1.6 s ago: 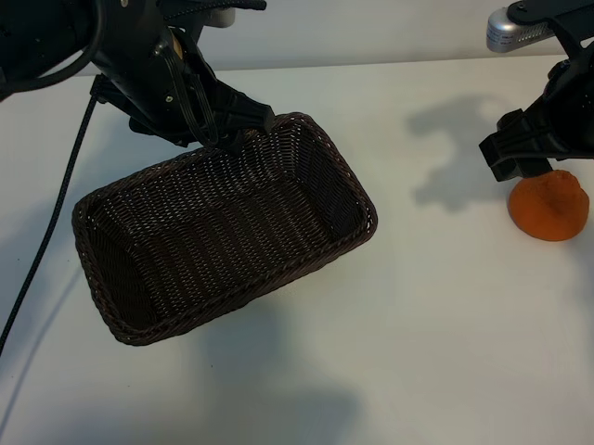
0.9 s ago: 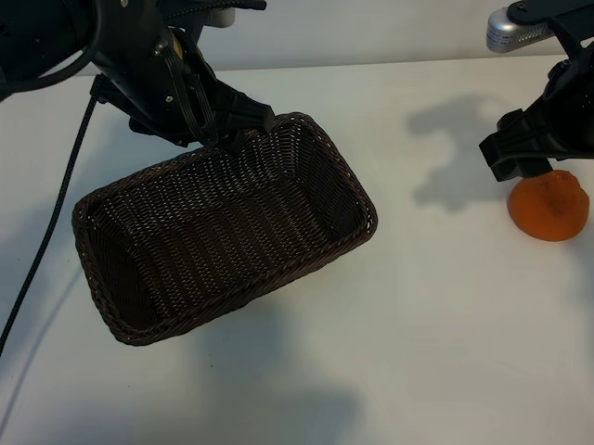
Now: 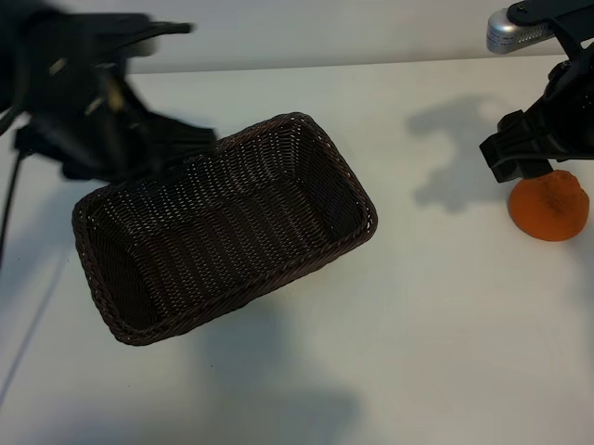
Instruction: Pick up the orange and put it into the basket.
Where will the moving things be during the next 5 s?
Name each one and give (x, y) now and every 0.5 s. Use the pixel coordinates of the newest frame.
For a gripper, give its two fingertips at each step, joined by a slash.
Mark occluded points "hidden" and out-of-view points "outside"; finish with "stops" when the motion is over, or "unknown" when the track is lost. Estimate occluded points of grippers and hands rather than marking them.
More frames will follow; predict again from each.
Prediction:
dark brown wicker basket: (224, 229) (224, 229) (224, 229) (224, 229) (225, 228) (226, 227) (226, 227) (240, 237) (253, 247) (253, 248) (271, 243)
robot's left gripper: (131, 168)/(183, 170) (36, 245)/(92, 231) (51, 254)/(99, 232) (97, 278)/(142, 259) (110, 287)/(151, 270) (110, 286)/(151, 271) (113, 292)/(154, 277) (122, 301)/(157, 287) (133, 281)/(162, 267) (127, 247)/(155, 231) (151, 231)/(176, 215)

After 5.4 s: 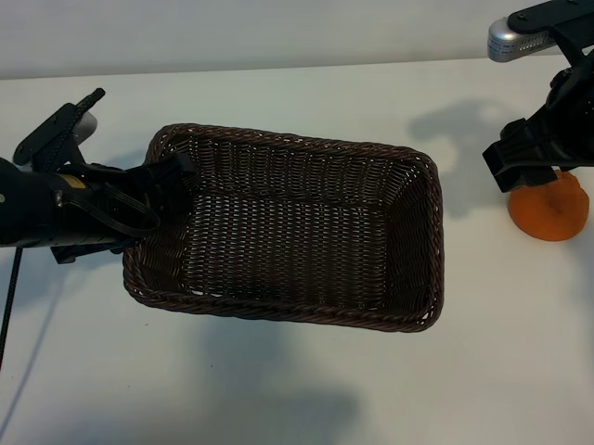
dark brown wicker basket: (286, 227) (284, 187) (281, 147) (330, 153) (332, 170) (332, 174) stops
robot's left gripper: (164, 218)/(187, 201) (142, 191)/(163, 173) (161, 153)/(181, 135) (215, 155)/(236, 138) (221, 178)/(241, 161) (217, 183)/(246, 160) (214, 194)/(254, 166) (196, 185)/(238, 160) (176, 170)/(221, 150) (145, 147)/(191, 129) outside/(46, 120)

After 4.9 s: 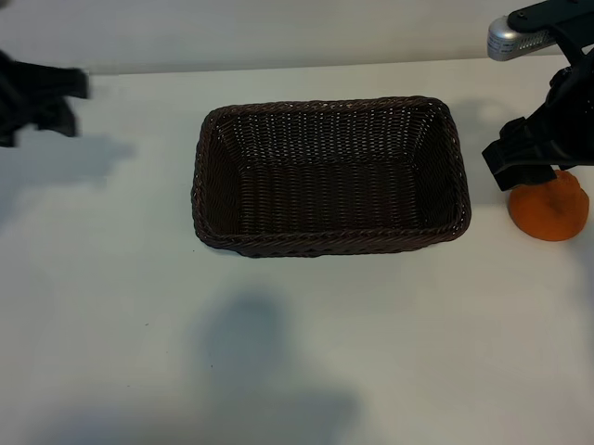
robot's left gripper: (20, 131)/(73, 123) outside outside outside outside outside outside outside outside stops
robot's right gripper: (504, 179)/(553, 162) (504, 179)/(553, 162) (504, 179)/(553, 162) (504, 178)/(553, 161) (503, 177)/(553, 160) (504, 177)/(553, 161) (507, 177)/(556, 160) (513, 179)/(565, 167) (524, 186)/(574, 180) (531, 188)/(578, 185) (542, 205)/(552, 204)

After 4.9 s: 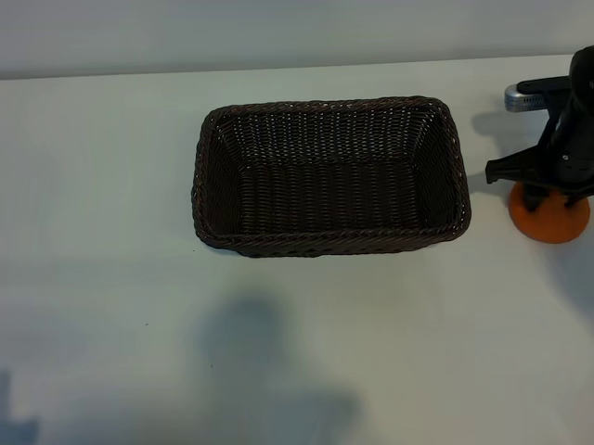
orange: (549, 208) (566, 181) (582, 154) (531, 125) (478, 151) (428, 179) (385, 203) (377, 204) stops
robot's right gripper: (532, 206)/(559, 205) (550, 200)/(557, 199) (590, 135)/outside (536, 110)/(543, 109) (405, 105)/(413, 103) (383, 147)/(389, 144) (381, 200)/(387, 198) (371, 203)/(395, 193) (347, 156)/(388, 139) (397, 108)/(439, 93) outside

